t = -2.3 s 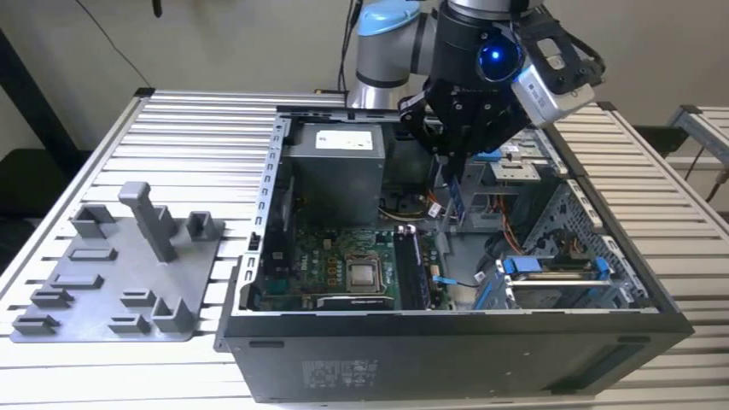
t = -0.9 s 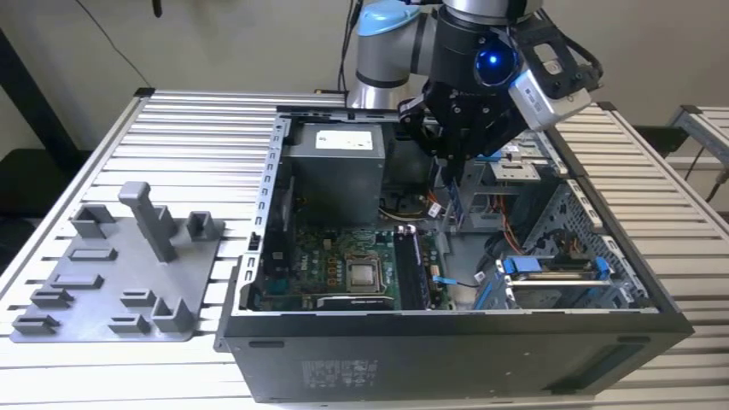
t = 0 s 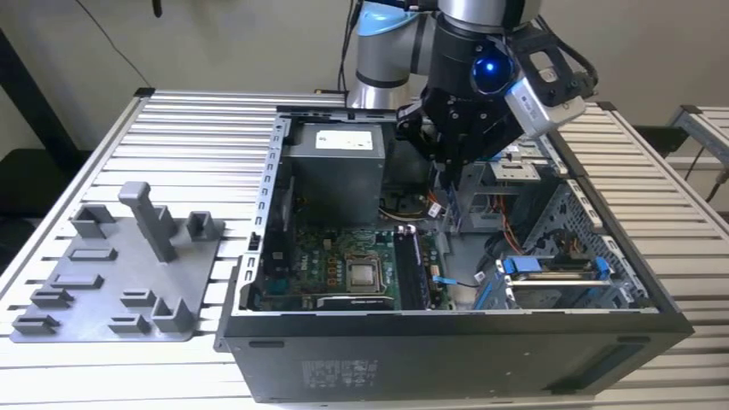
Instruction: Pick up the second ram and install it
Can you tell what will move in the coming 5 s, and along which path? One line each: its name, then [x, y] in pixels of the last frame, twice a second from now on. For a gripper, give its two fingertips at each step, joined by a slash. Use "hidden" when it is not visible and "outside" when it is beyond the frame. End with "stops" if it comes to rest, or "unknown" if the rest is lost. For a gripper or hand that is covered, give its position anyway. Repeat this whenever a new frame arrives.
blue RAM stick: [450, 189] [449, 191] [449, 192] [449, 192] [447, 194] [446, 196] [445, 197] stops
gripper: [451, 183]/[447, 183] [450, 184]/[447, 184] [450, 184]/[447, 184] [450, 185]/[446, 185] [446, 187]/[443, 188] [443, 189]/[440, 189] stops

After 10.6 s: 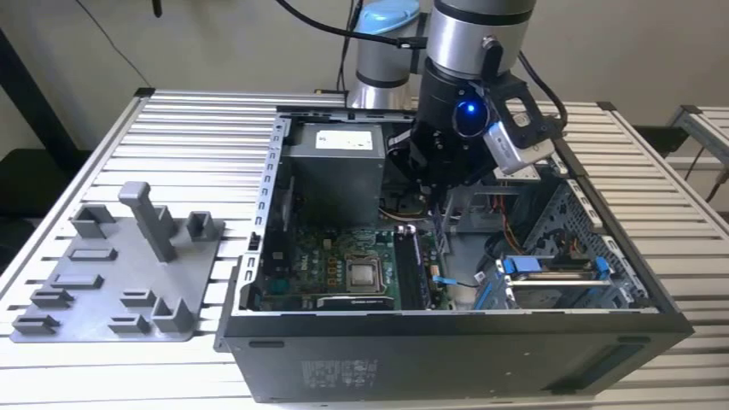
blue RAM stick: [436, 213] [435, 216] [432, 219] [426, 223] [423, 229] [419, 234] [416, 239] [415, 245] [413, 249] [411, 254] [409, 257]
gripper: [436, 203]/[433, 203] [436, 205]/[433, 205] [431, 208]/[428, 208] [426, 213]/[423, 213] [422, 218]/[419, 218] [419, 223]/[416, 223] [417, 227]/[414, 227] [416, 232]/[413, 232] [414, 236]/[411, 236] [412, 240]/[409, 240] [411, 244]/[408, 244]

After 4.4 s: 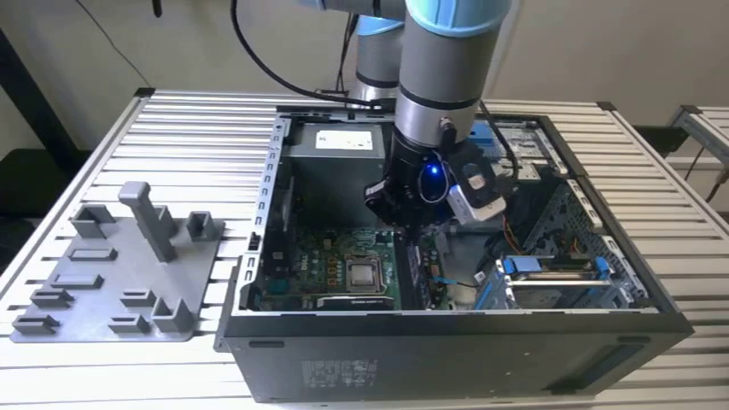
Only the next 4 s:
blue RAM stick: [411, 253] [410, 256] [408, 259] [407, 260] [407, 263] [406, 267] stops
gripper: [412, 239]/[410, 239] [411, 243]/[408, 243] [410, 244]/[407, 244] [409, 246]/[406, 246] [408, 249]/[405, 249] [407, 252]/[405, 252] stops

